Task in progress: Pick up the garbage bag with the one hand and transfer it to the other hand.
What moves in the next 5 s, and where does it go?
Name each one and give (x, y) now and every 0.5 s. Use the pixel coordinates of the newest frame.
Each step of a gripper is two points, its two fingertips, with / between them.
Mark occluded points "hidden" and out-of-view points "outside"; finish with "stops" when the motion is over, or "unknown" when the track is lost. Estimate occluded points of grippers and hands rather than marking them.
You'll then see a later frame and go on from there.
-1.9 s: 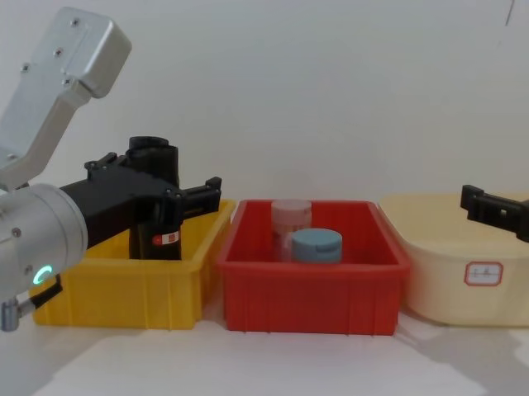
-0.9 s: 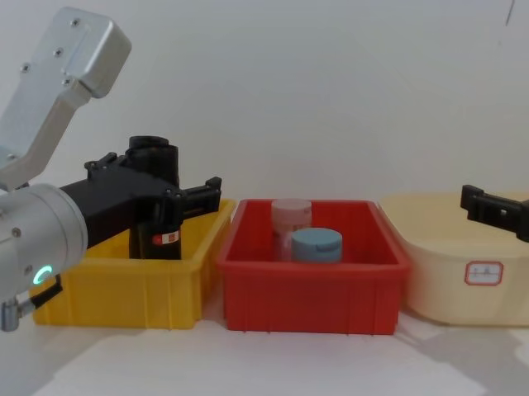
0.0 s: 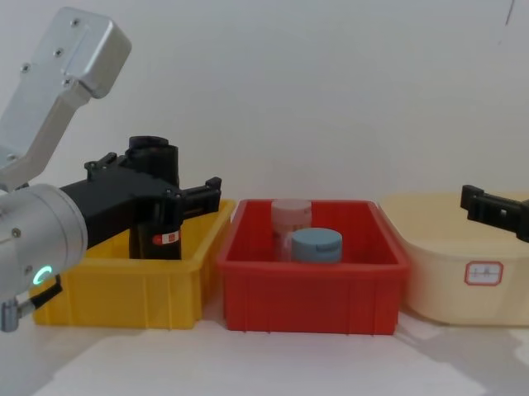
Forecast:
black garbage bag roll with red label: (156, 224) (156, 224) (156, 224) (156, 224) (156, 224) (156, 224) (156, 224) (160, 220) (159, 182) (188, 109) (270, 91)
robot's left gripper: (152, 158)/(221, 185) (127, 161)/(200, 188) (86, 166)/(162, 185) (87, 178)/(159, 190) (98, 172)/(166, 182) (115, 170)/(178, 179) (137, 174)/(196, 182) (151, 169)/(191, 173) (156, 128)/(187, 132) (187, 51)/(219, 58) (272, 29)/(304, 33)

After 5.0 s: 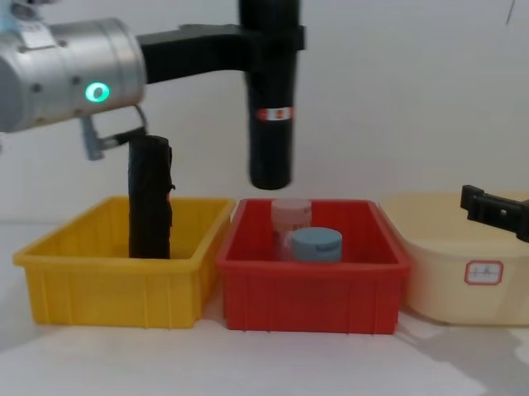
black garbage bag roll with red label: (270, 91) (336, 114) (365, 125) (374, 129) stops
robot's left gripper: (272, 29)/(304, 33) (337, 50)/(370, 53) (366, 60)/(401, 64) (375, 64)/(410, 67) stops
robot's right gripper: (463, 188)/outside (463, 188)/outside (463, 188)/outside (443, 175)/(518, 163) (407, 171)/(480, 160) (393, 171)/(463, 167) (369, 179)/(441, 175) (366, 182)/(438, 178) (359, 181)/(430, 177) (351, 182)/(421, 178) (343, 177)/(413, 174)

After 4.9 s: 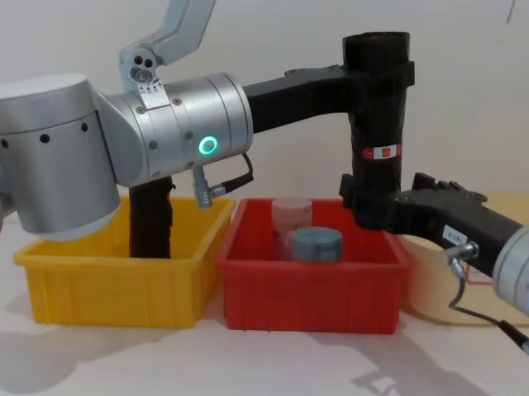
black garbage bag roll with red label: (377, 130) (377, 130) (378, 129) (382, 128) (393, 122) (418, 117) (478, 114) hidden hidden hidden hidden
robot's left gripper: (378, 65)/(413, 68) (378, 65)/(413, 68) (378, 65)/(413, 68) (378, 65)/(413, 68) (369, 64)/(424, 69) (363, 64)/(429, 70) (364, 64)/(429, 70) (364, 64)/(429, 70) (348, 59)/(414, 65) (284, 54)/(354, 60) (185, 52)/(262, 59)
robot's right gripper: (345, 178)/(414, 174) (336, 174)/(404, 170) (327, 181)/(389, 174) (349, 178)/(383, 174) (356, 170)/(390, 166) (382, 162)/(415, 161) (447, 156)/(480, 156) (515, 146)/outside outside (519, 83)/outside (439, 107)/(512, 97)

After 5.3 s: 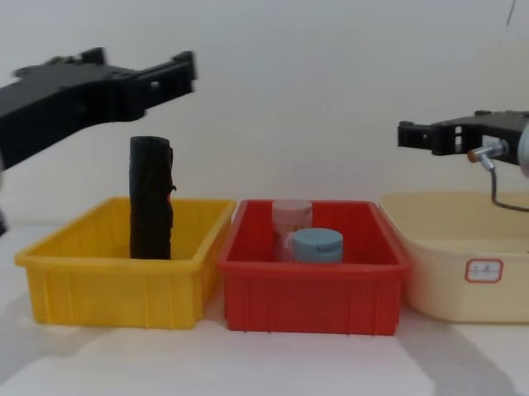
small jar with blue lid: (317, 267) (317, 267) (317, 267) (317, 267) (317, 267) (317, 267) (316, 267) (315, 263) (324, 239) (380, 180) (424, 132)
robot's left gripper: (106, 54)/(192, 60) outside/(91, 66) outside/(58, 65) outside/(47, 65) outside/(44, 65) stops
robot's right gripper: (401, 126)/(472, 113) (363, 158)/(430, 139) (341, 195)/(404, 171) (326, 225)/(385, 197) (304, 231)/(362, 202) (287, 236)/(345, 209) (277, 251)/(335, 226) (286, 248)/(326, 233) (296, 213)/(337, 201) (339, 124)/(382, 117) (412, 107)/(456, 99)

